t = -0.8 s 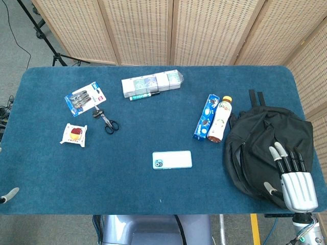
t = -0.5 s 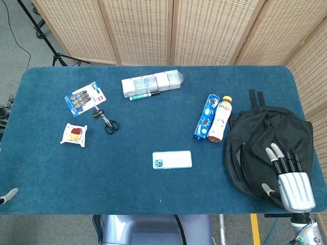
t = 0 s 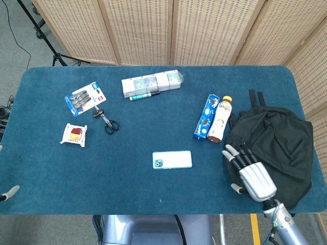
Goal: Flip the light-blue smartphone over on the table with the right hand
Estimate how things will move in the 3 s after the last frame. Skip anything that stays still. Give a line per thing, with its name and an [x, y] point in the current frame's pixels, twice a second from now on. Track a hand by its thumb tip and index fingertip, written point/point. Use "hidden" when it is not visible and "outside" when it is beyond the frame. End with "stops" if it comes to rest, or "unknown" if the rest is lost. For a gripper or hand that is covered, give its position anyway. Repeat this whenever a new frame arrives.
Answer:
light-blue smartphone: [172, 160] [172, 160] [172, 160] [173, 160] [173, 153] [173, 143] [172, 140]
left hand: [19, 187]/[2, 147] [15, 186]/[0, 147] stops
right hand: [232, 185]/[223, 152] [192, 176]/[182, 156] [174, 170]/[164, 156] [173, 168]/[164, 154] [172, 159]/[164, 148] [171, 148]/[165, 138] [171, 144]/[166, 131]

